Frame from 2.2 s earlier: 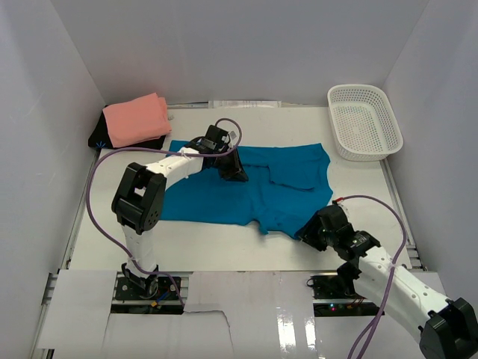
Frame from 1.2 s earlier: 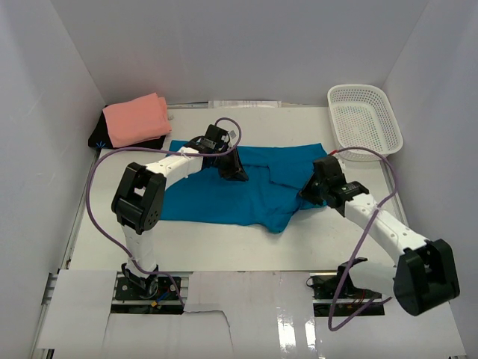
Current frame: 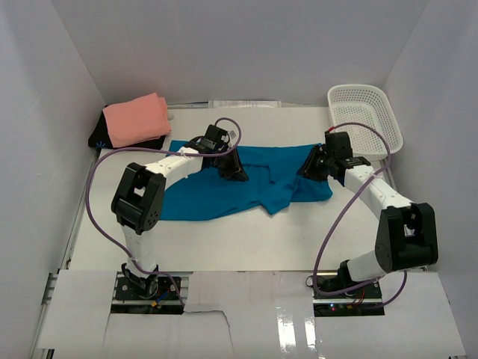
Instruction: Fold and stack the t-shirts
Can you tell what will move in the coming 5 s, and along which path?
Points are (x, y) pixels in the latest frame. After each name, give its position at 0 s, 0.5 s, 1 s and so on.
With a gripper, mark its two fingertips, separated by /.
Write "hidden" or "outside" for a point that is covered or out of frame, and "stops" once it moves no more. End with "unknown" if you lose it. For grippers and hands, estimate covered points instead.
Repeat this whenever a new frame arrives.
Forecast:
robot's left gripper: (246, 180)/(248, 179) (246, 179)/(248, 179) (246, 178)/(248, 178) (246, 178)/(247, 177) (245, 180)/(247, 179) (245, 179)/(247, 179) (234, 170)/(236, 169) (175, 172)/(185, 164) (152, 195)/(160, 186) (150, 213)/(156, 205) (151, 224)/(157, 213)
robot's right gripper: (298, 173)/(303, 175) (294, 188)/(298, 191) (295, 193)/(295, 193) (298, 190)/(298, 190) (295, 199)/(301, 201) (304, 210)/(310, 212) (307, 213)/(313, 215) (308, 208)/(309, 208) (307, 205)/(307, 205) (307, 207)/(307, 207) (308, 201)/(308, 201)

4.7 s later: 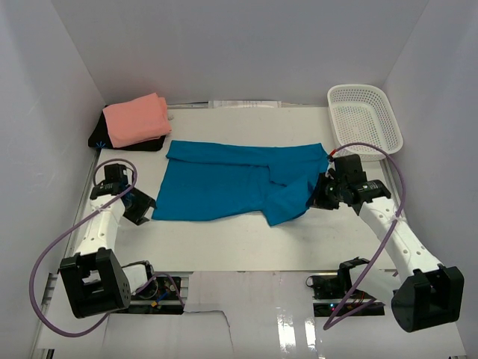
teal t-shirt: (241, 182) (242, 182) (242, 183) (243, 184) (244, 184) (245, 183) (246, 179) (247, 174) (247, 171) stops
robot's left gripper: (148, 219)/(155, 208) (152, 225)/(158, 215) (154, 217)/(156, 212) (156, 213)/(156, 213) (153, 204)/(153, 204) (155, 195)/(155, 195) (155, 179)/(155, 179) (157, 168)/(157, 168) (163, 159)/(163, 159) stops
robot's right gripper: (307, 204)/(307, 204) (308, 201)/(308, 201) (307, 201)/(307, 201) (310, 201)/(310, 201) (309, 226)/(309, 226) (309, 213)/(309, 213) (316, 195)/(316, 195) (317, 179)/(317, 179) (318, 167)/(318, 167) (318, 161)/(318, 161) (318, 156)/(318, 156)

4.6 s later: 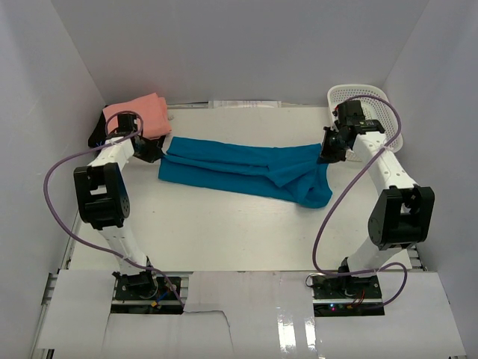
robot's left gripper: (163, 155)/(163, 155) (164, 156)/(164, 156) (164, 155)/(164, 155) (165, 158)/(167, 152) (162, 143)/(169, 131) (175, 155)/(183, 144) (187, 173)/(193, 164) (191, 175)/(197, 167) (193, 172)/(198, 165) (185, 177)/(191, 170) (180, 189)/(186, 182)
robot's right gripper: (319, 162)/(319, 162) (318, 154)/(318, 154) (314, 148)/(314, 148) (310, 142)/(318, 145) (303, 134)/(317, 139) (258, 155)/(258, 155) (227, 165)/(227, 165) (225, 165)/(225, 165) (228, 157)/(228, 157) (238, 149)/(239, 149) (240, 133)/(247, 133)

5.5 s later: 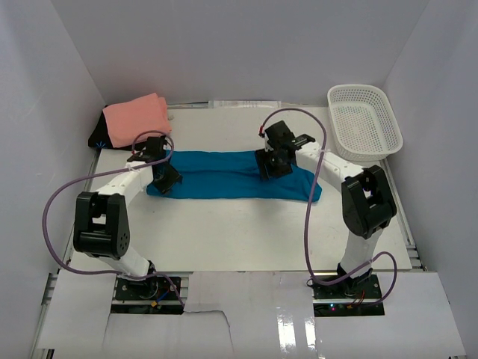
robot's left gripper: (172, 190)/(180, 183) (187, 168)/(196, 163) (197, 171)/(207, 166) (197, 173)/(207, 169) (198, 174)/(207, 169) (198, 174)/(207, 169) (198, 175)/(208, 170) (189, 178)/(200, 174) (178, 191)/(189, 187) (177, 193)/(186, 189) (189, 207)/(199, 202)
robot's right gripper: (262, 180)/(276, 176) (269, 182)/(282, 179) (268, 184)/(278, 180) (268, 178)/(274, 175) (267, 172)/(267, 172) (252, 157)/(257, 154) (256, 157)/(270, 150) (288, 181)/(289, 181) (297, 188)/(297, 188) (303, 182)/(303, 182) (299, 159)/(299, 159)

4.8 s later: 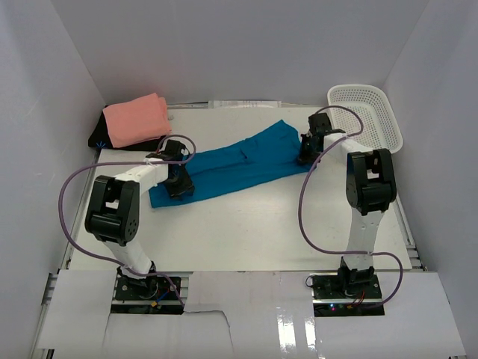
teal t-shirt: (236, 165) (231, 180) (242, 194) (246, 199) (246, 199) (246, 199) (246, 199) (246, 199) (240, 192) (232, 185) (232, 185)
robot's left gripper: (183, 199)/(192, 195) (210, 226)/(219, 220) (243, 250)/(253, 245) (271, 260)/(282, 256) (252, 166)/(262, 160) (247, 139)/(256, 137) (253, 146)/(261, 143) (255, 150)/(263, 148) (243, 142)/(251, 139) (216, 132)/(224, 127) (216, 126)/(225, 120)
robot's right gripper: (300, 164)/(300, 164) (294, 148)/(294, 148) (288, 137)/(288, 137) (287, 137)/(287, 137) (286, 137)/(286, 137) (290, 139)/(297, 141) (269, 208)/(269, 208) (257, 229)/(257, 229) (256, 241)/(256, 241) (262, 234)/(262, 234) (254, 226)/(259, 225)

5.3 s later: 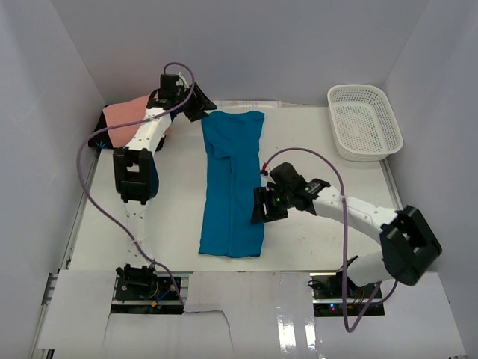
teal t-shirt: (232, 185) (232, 185) (232, 185) (232, 185) (232, 185) (232, 185) (232, 185) (232, 185) (232, 185) (232, 177) (232, 167)
robot's left gripper: (208, 114)/(216, 107) (181, 196)/(191, 188) (180, 226)/(190, 217) (189, 238)/(198, 229) (199, 244)/(206, 238) (204, 246)/(210, 241) (202, 251)/(207, 246) (204, 250)/(204, 250) (205, 245)/(205, 245) (206, 232)/(206, 232) (206, 193)/(206, 193)
robot's right gripper: (251, 222)/(263, 220) (265, 252)/(275, 255) (253, 249)/(261, 252) (257, 250)/(257, 250) (258, 250)/(258, 250) (258, 251)/(258, 251) (258, 251)/(258, 251) (259, 252)/(259, 252) (259, 251)/(259, 251) (255, 233)/(255, 233) (254, 208)/(254, 208)

